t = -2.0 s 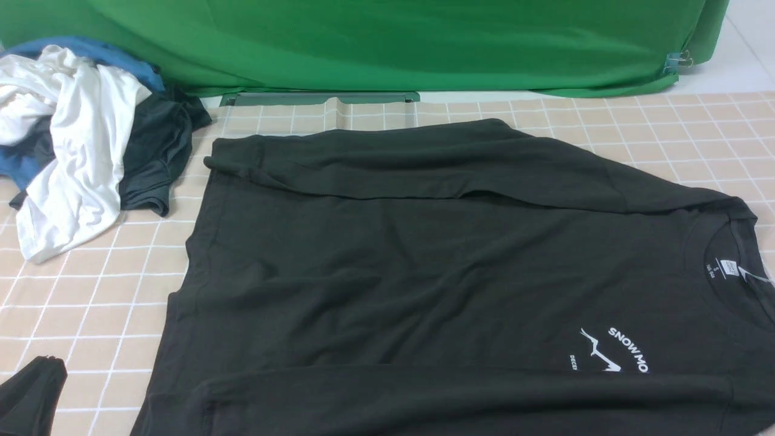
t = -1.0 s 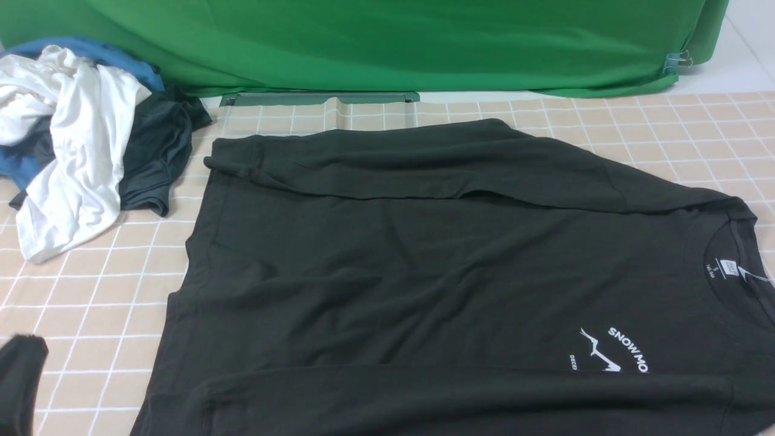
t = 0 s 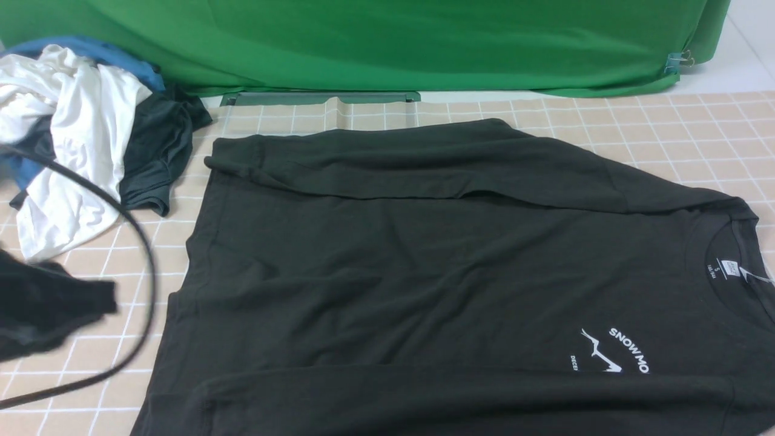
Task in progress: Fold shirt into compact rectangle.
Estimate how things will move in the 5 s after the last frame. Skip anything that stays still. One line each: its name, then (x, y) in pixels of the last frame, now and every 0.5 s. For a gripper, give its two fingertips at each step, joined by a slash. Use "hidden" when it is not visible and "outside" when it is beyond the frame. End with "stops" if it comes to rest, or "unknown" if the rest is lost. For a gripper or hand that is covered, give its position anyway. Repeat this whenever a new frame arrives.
robot's left gripper: (80, 293)/(83, 292) (158, 392)/(160, 393) (152, 394)/(190, 398) (164, 404)/(167, 404) (162, 290)/(165, 290) (186, 186)/(189, 187) (193, 195)/(203, 197) (178, 143)/(216, 142) (203, 161)/(238, 156) (224, 169)/(229, 168) (187, 127)/(190, 127)
robot's right gripper: outside outside (696, 280)/(700, 278) (693, 277)/(697, 275) (692, 268)/(696, 266) stops

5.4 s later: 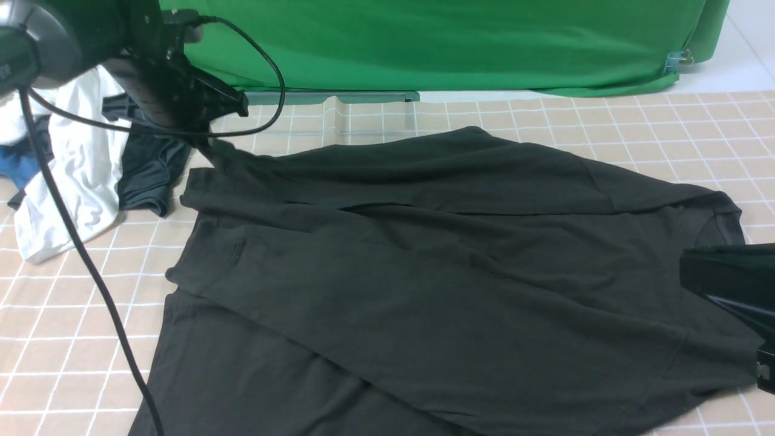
dark long-sleeve shirt: (446, 292) (445, 294) (445, 297) (444, 299) (444, 299) (444, 299) (440, 296) (431, 292) stops
robot's left gripper: (203, 140)/(206, 140) (177, 154)/(181, 154) (190, 303)/(194, 303) (152, 293)/(189, 298) (153, 128)/(199, 122) (191, 178)/(229, 175) (213, 171)/(217, 171) (203, 113)/(207, 114) (146, 86)/(160, 87) (175, 354)/(177, 354) outside
robot's right gripper: (689, 267)/(693, 264) (689, 266)/(693, 263) (688, 265)/(693, 262) (688, 265)/(693, 262) (688, 264)/(693, 261) (688, 264)/(693, 261) (688, 262)/(693, 258) (687, 262)/(693, 258) (700, 272)/(707, 269) (658, 316)/(661, 314) (627, 318)/(631, 316)

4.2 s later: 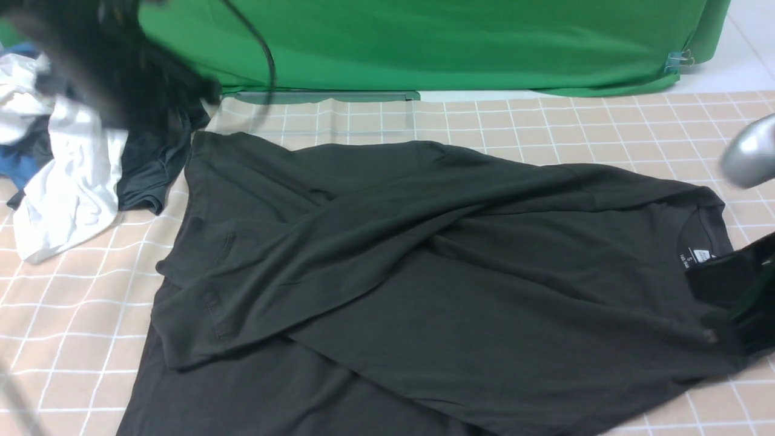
robot's left gripper: (171, 134)/(173, 134) outside outside outside outside outside outside outside outside outside (87, 424)/(90, 424)
robot's right gripper: (701, 279)/(705, 277) (634, 317)/(637, 315) (622, 323)/(625, 320) (617, 327)/(620, 325) (726, 302)/(729, 300) (710, 361)/(713, 359) (695, 342)/(698, 340) (687, 324)/(690, 322) (693, 328)/(695, 326) (656, 392)/(673, 372) outside/(559, 398)

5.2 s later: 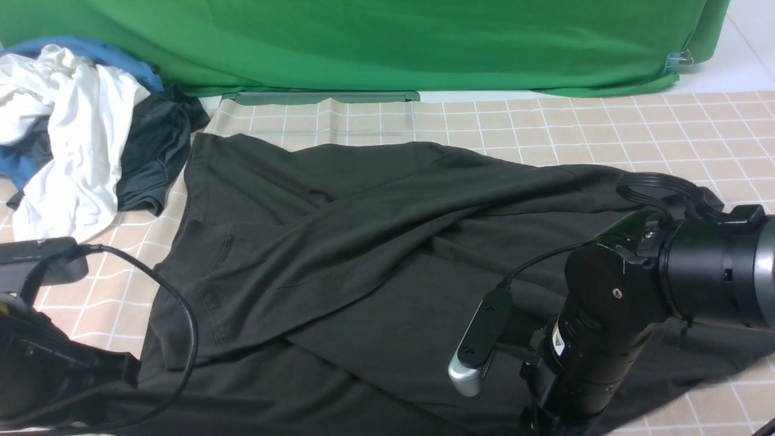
dark long-sleeve shirt: (430, 293) (436, 271) (436, 228) (436, 220) (436, 213) stops
robot's left gripper: (89, 419)/(92, 418) (104, 279)/(107, 279) (165, 123)/(167, 122) (190, 112)/(192, 111) (187, 111)/(209, 107) (402, 203)/(403, 204) (372, 129)/(373, 129) (277, 111)/(279, 111) (270, 231)/(272, 232) (244, 236)/(246, 236) (245, 236)/(247, 237)
robot's right gripper: outside/(554, 412) (551, 380)/(553, 375) (539, 170)/(542, 167) (498, 135)/(502, 131) (509, 96)/(522, 85) (572, 72)/(575, 70) (542, 87)/(544, 85) (586, 85)/(589, 83) (682, 161)/(707, 156) (630, 209)/(653, 201) (666, 147)/(669, 146)

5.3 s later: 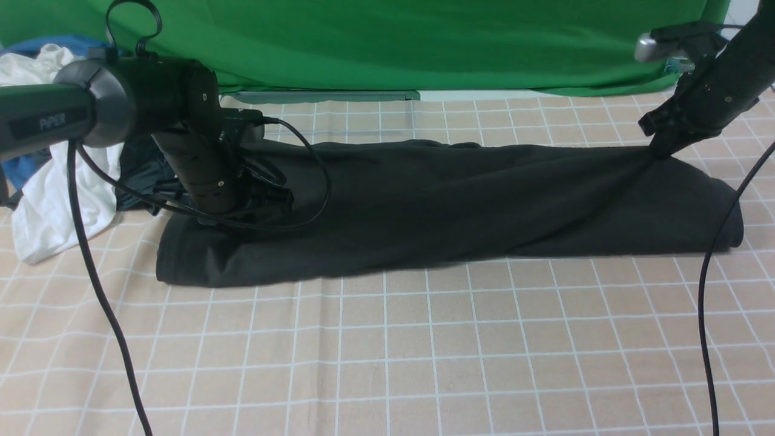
dark long-sleeve shirt: (434, 207) (434, 207) (433, 207) (435, 209) (448, 214) (448, 214) (448, 214) (448, 213) (448, 208) stops
robot's left gripper: (246, 237)/(247, 237) (228, 194)/(230, 194) (254, 230)/(255, 230) (256, 237)/(258, 237) (259, 232)/(261, 232) (249, 179)/(250, 179) (241, 188)/(243, 188) (241, 188)/(242, 188) (224, 175)/(226, 175) (183, 131)/(194, 130) (204, 145)/(238, 143)
robot's right gripper: (657, 153)/(661, 152) (706, 146)/(720, 144) (722, 230)/(766, 232) (701, 239)/(707, 239) (758, 245)/(772, 244) (593, 116)/(618, 111) (444, 167)/(467, 147) (450, 126)/(452, 124) (439, 144)/(460, 125) (543, 56)/(545, 54) (623, 89)/(626, 87)

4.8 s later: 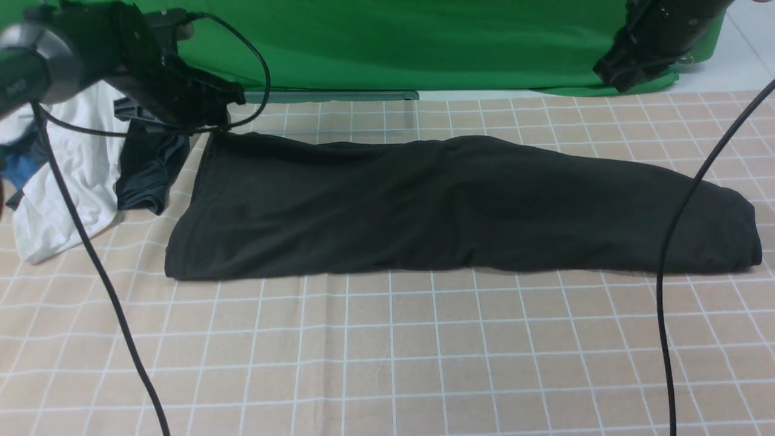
dark long-sleeve shirt: (448, 207) (443, 203) (437, 198) (435, 199) (434, 200) (434, 201) (436, 200) (496, 196) (418, 188) (388, 196) (377, 200)
robot's left gripper: (196, 129)/(228, 125) (231, 142)/(235, 142) (202, 99)/(205, 98) (178, 77)/(186, 77) (144, 92)/(147, 93) (175, 208)/(176, 208) (208, 221)/(210, 221) (208, 225)/(209, 225) (205, 213)/(207, 213) (176, 170)/(178, 170) (175, 175)/(177, 175)
robot's right gripper: (617, 85)/(619, 83) (610, 83)/(613, 81) (606, 80)/(609, 78) (611, 92)/(614, 91) (731, 164)/(763, 161) (678, 229)/(732, 231) (714, 217)/(722, 216) outside (462, 45)/(470, 43) (297, 124)/(305, 122) (271, 144)/(307, 134)

